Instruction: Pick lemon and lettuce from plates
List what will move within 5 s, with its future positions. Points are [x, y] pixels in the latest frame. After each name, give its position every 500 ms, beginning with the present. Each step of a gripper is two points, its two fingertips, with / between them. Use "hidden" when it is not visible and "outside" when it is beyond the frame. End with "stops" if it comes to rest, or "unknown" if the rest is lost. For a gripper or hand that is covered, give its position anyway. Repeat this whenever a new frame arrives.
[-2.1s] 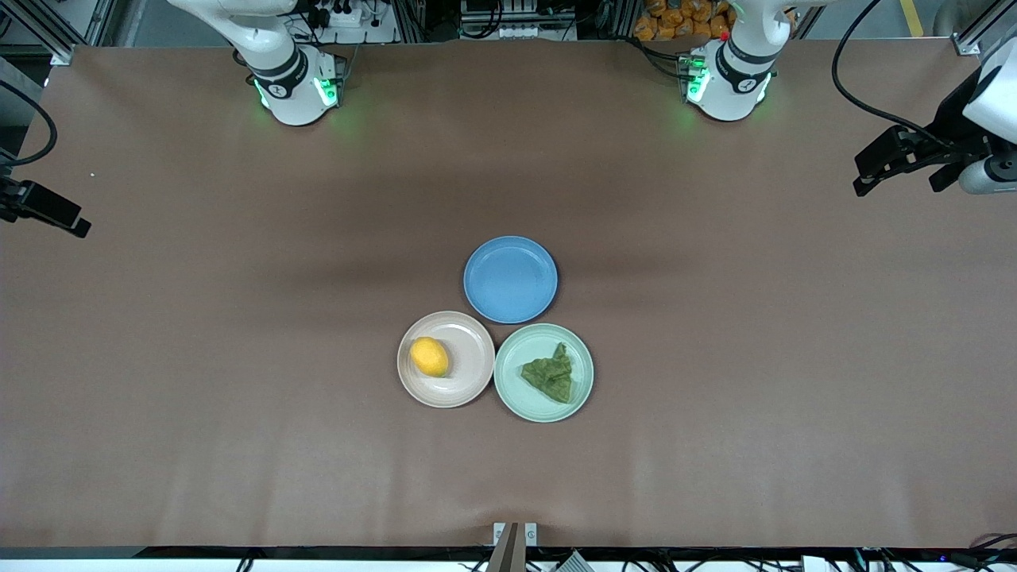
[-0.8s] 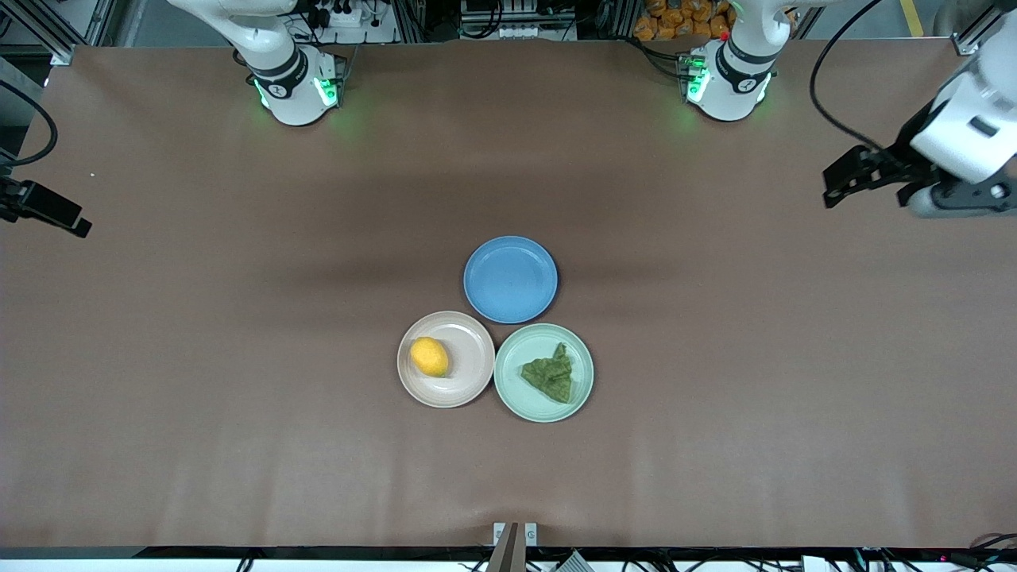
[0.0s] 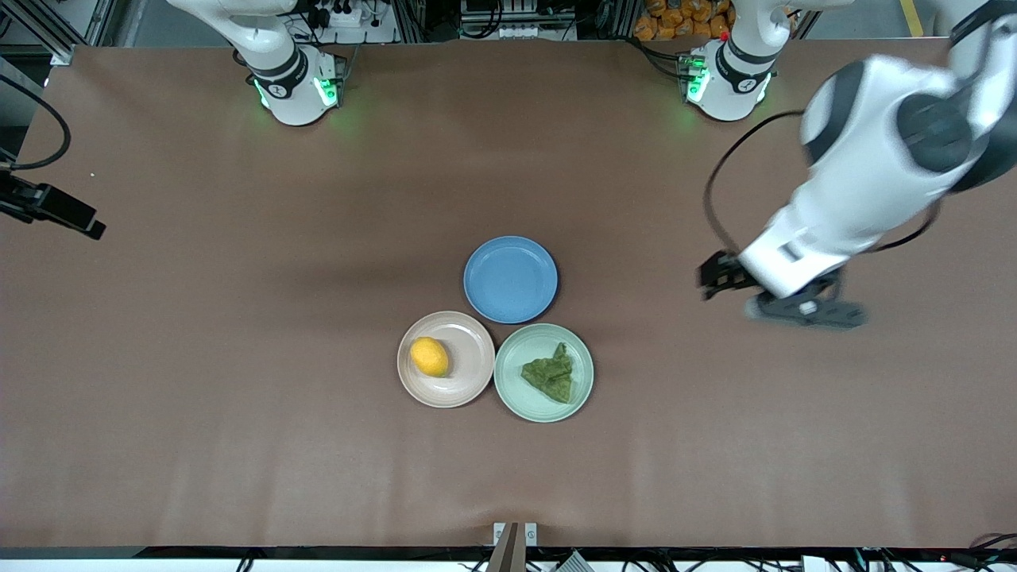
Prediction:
green lettuce leaf: [550, 375] [550, 375] [550, 375] [550, 375] [550, 375] [550, 375] [550, 375] [553, 375] [578, 372] [694, 356] [749, 346]
robot's left gripper: [705, 296]/[764, 303] [613, 339]/[663, 348] [547, 355]/[591, 367] [531, 356]/[572, 371] [524, 368]/[560, 383] [529, 372]/[560, 386] [540, 380]/[551, 385] [537, 382]/[545, 386] [575, 379]/[578, 380] [686, 365]/[689, 366] [743, 354]/[746, 354]
robot's right gripper: [39, 218]/[101, 233] [88, 219]/[144, 235] [147, 227]/[202, 244] [241, 253]/[298, 261] [315, 294]/[368, 299] [362, 314]/[411, 318] [386, 341]/[430, 348] [390, 351]/[433, 358] [396, 360]/[437, 366] [404, 358]/[445, 364] [409, 360]/[449, 366]

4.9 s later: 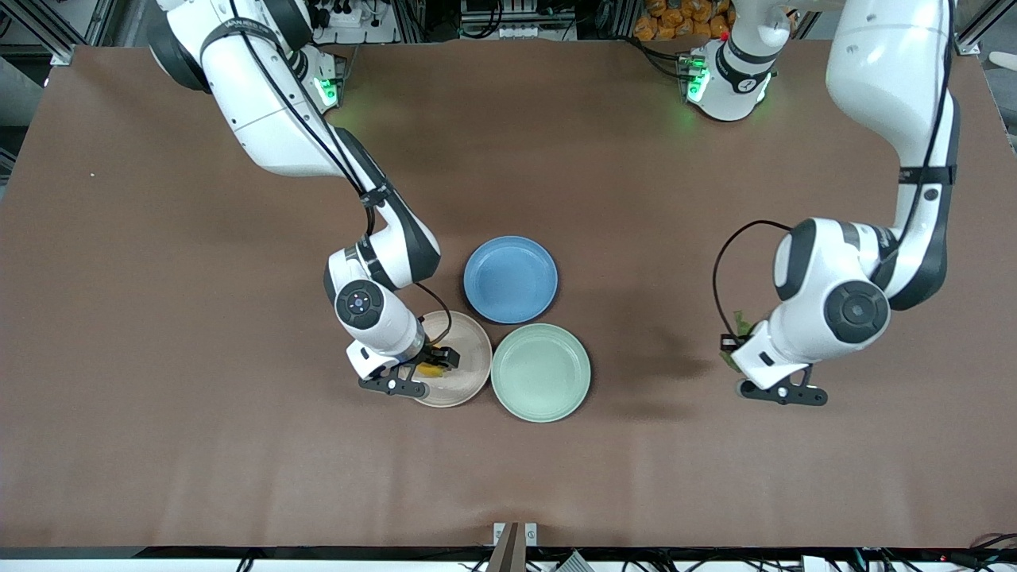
yellow lemon: [429, 356] [429, 356] [429, 356] [425, 360] [402, 366] [344, 369] [266, 369] [213, 365] [207, 362] [211, 358] [219, 351]
robot's left gripper: [739, 354]/[741, 355] [747, 360]/[754, 360] [733, 367]/[771, 369] [741, 374]/[793, 379] [792, 341]/[853, 345] [840, 298]/[908, 298] [851, 276]/[919, 273] [855, 269]/[923, 265] [855, 266]/[924, 263] [855, 261]/[925, 259] [842, 257]/[910, 256]
robot's right gripper: [409, 360]/[449, 366] [410, 360]/[450, 366] [412, 361]/[450, 367] [412, 364]/[445, 369] [390, 367]/[424, 373] [338, 369]/[374, 375] [250, 377]/[289, 377] [206, 370]/[243, 371] [204, 370]/[240, 371] [204, 361]/[238, 360] [220, 353]/[253, 352]

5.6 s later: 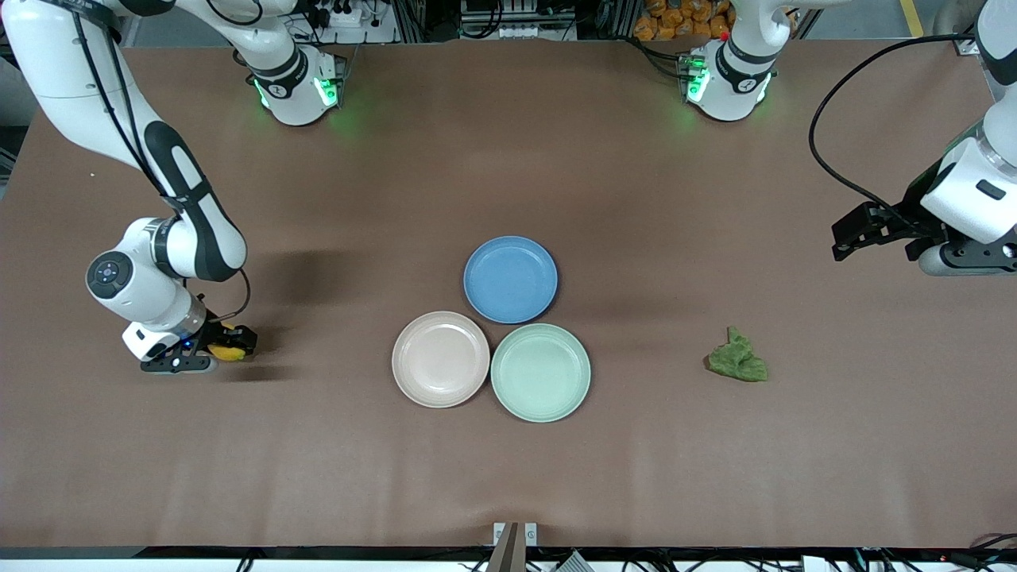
robot's right gripper: [216, 352]/[249, 350] [210, 353]/[251, 351] [193, 348]/[236, 347] [155, 341]/[202, 342] [119, 317]/[170, 323] [80, 278]/[136, 284] [33, 240]/[96, 247] [24, 231]/[88, 238] stops

